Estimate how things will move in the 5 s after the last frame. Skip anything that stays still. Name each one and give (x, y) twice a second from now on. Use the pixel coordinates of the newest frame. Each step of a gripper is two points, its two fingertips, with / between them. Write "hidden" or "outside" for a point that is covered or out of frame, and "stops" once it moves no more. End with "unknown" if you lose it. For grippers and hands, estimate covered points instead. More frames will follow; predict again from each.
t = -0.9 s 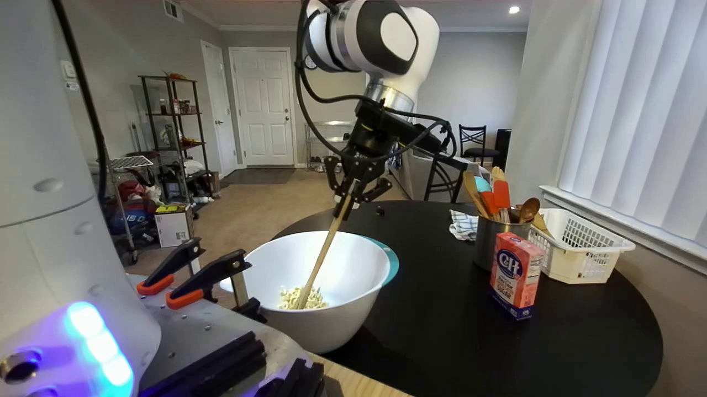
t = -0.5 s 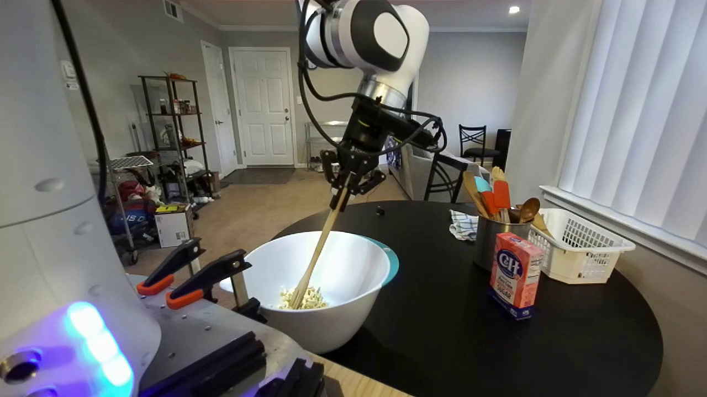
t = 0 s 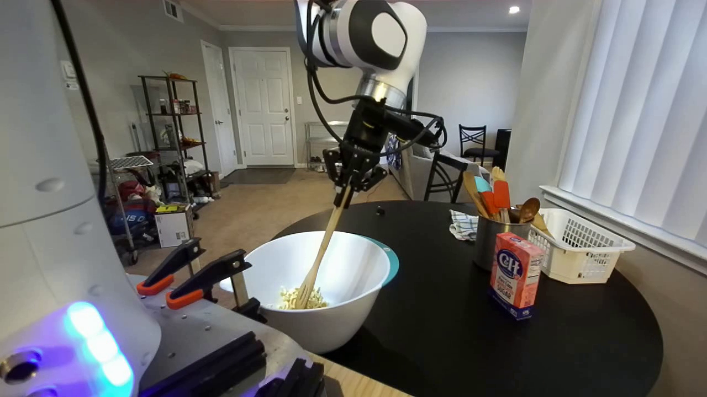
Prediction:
wooden slotted spoon: (324, 247) (332, 246) (344, 248) (356, 250) (368, 251) (371, 256) (360, 262) (344, 260) (329, 255) (334, 249) (352, 244)
popcorn: (302, 302) (304, 302) (304, 301) (305, 299) (306, 298) (310, 300) (314, 305) (316, 305) (317, 304) (321, 302) (330, 301)
gripper: (343, 208)/(338, 207) (350, 204)/(345, 203) (367, 207)/(362, 206) (376, 216)/(371, 215) (382, 221)/(377, 221) (386, 225)/(381, 225) (377, 232)/(372, 231) (361, 228)/(356, 227) (350, 214)/(345, 213) (355, 207)/(350, 206) (368, 206)/(363, 206)

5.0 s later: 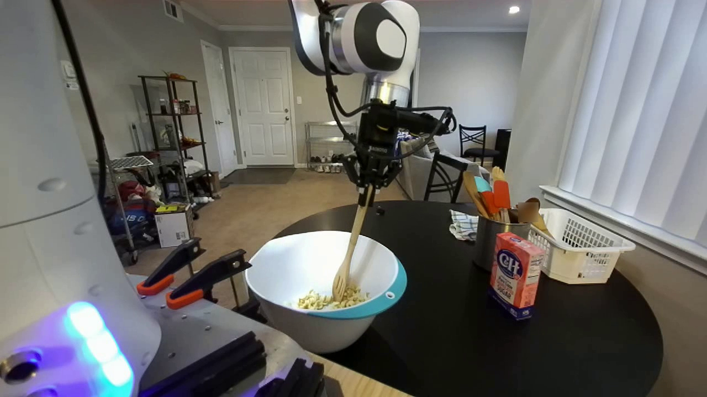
wooden slotted spoon: (352, 244) (364, 245) (374, 248) (367, 252) (359, 251) (351, 247) (342, 243) (356, 244) (361, 250) (339, 257) (329, 260)
popcorn: (330, 301) (332, 300) (334, 299) (333, 300) (334, 299) (336, 298) (338, 296) (346, 298) (348, 301) (336, 306) (328, 309)
gripper: (368, 206)/(363, 206) (381, 209)/(376, 209) (388, 211)/(383, 211) (383, 221)/(378, 221) (364, 221)/(359, 220) (346, 211)/(341, 211) (350, 203)/(345, 203) (372, 208)/(367, 208) (382, 214)/(377, 213) (359, 225)/(354, 223) unknown

